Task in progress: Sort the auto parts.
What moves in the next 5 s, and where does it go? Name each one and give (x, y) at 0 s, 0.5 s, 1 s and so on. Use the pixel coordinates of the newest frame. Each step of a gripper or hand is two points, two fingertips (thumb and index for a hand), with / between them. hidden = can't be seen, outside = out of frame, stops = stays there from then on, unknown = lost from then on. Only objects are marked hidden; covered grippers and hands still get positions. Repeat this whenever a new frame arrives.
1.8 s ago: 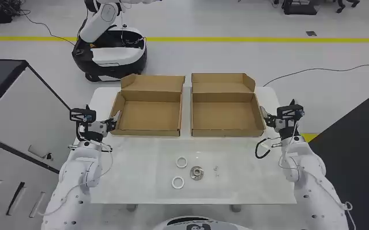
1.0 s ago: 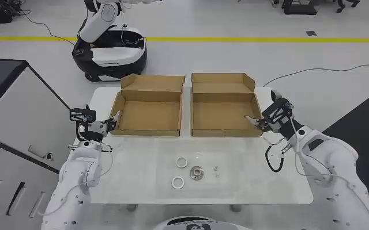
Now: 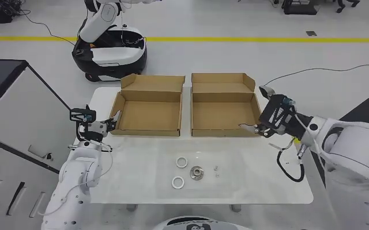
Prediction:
robot's right gripper: (238, 130)/(261, 87) (224, 150)/(235, 106) (229, 170)/(231, 127) (234, 180)/(230, 138) (229, 181)/(222, 140) (221, 182)/(215, 143) (218, 183)/(213, 146) (218, 181)/(215, 145) (216, 178)/(215, 154) (215, 174)/(215, 158) (215, 172)/(216, 159)

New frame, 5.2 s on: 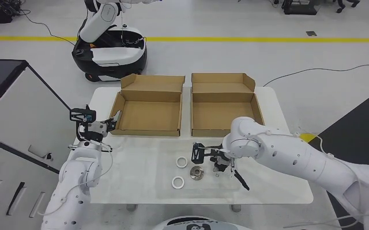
small silver bolt: (216, 168) (216, 168) (216, 168) (215, 165) (216, 163) (216, 160) (218, 157) (216, 155) (216, 155) (217, 154) (236, 152)
robot's right gripper: (215, 172)/(216, 159) (214, 172)/(215, 161) (215, 168)/(215, 164) (215, 162)/(215, 162) (215, 165)/(215, 165) (215, 161)/(215, 160) (219, 154)/(219, 154) (217, 152)/(217, 152) (217, 152)/(217, 152) (217, 152)/(217, 151) (234, 145)/(234, 145)

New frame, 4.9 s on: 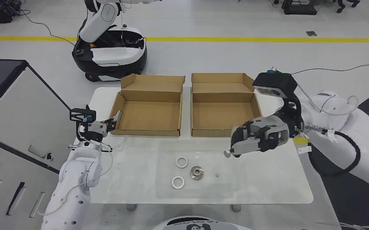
small silver bolt: (228, 153) (268, 149) (272, 150) (264, 143) (246, 130) (229, 116) (253, 113) (259, 113) (230, 118) (261, 112) (261, 112)
robot's right gripper: (228, 150)/(228, 149) (266, 145)/(265, 145) (271, 148)/(270, 147) (267, 139)/(265, 139) (243, 122)/(242, 122) (225, 114)/(224, 114) (257, 114)/(255, 115) (258, 112)/(256, 112) (227, 119)/(226, 119) (258, 113)/(257, 113) (258, 113)/(256, 113)

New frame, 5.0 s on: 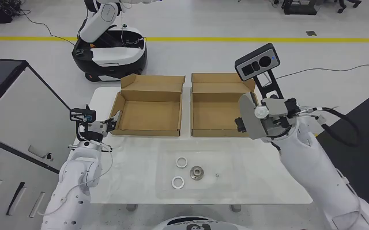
small silver bolt: (261, 112) (261, 112) (209, 68) (223, 79) (227, 76) (228, 84) (231, 96) (232, 103) hidden hidden hidden
robot's right gripper: (258, 113)/(256, 113) (258, 113)/(256, 113) (211, 70)/(210, 70) (223, 80)/(223, 80) (230, 71)/(230, 72) (229, 84)/(230, 84) (231, 102)/(231, 102) (235, 106)/(236, 105) (240, 113)/(240, 113) stops

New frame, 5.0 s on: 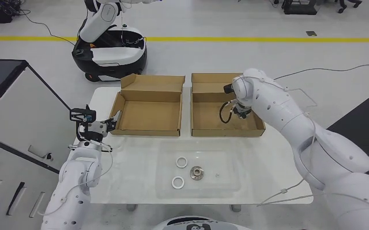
robot's right gripper: (241, 115)/(241, 115) (238, 114)/(238, 114) (236, 116)/(236, 116) (231, 118)/(238, 117) (221, 114)/(249, 108) (220, 110)/(249, 100) (219, 117)/(247, 105) (223, 118)/(249, 102) (223, 127)/(239, 100) (232, 143)/(239, 109) (236, 159)/(235, 122)

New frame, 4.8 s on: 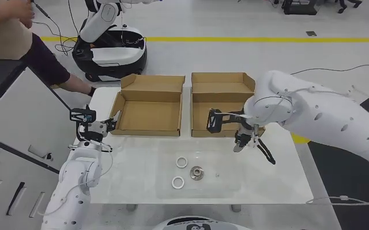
human hand: (31, 7)/(33, 13) (111, 12)/(112, 18) (180, 22)/(181, 27) (202, 48)/(205, 52) outside outside outside outside outside outside outside
robot's right gripper: (237, 154)/(239, 118) (231, 169)/(227, 131) (228, 180)/(222, 141) (224, 184)/(219, 146) (222, 185)/(219, 152) (220, 184)/(218, 163) (218, 180)/(218, 163) (216, 179)/(216, 164) (215, 180)/(215, 166) (214, 178)/(215, 165) (214, 172)/(214, 170)

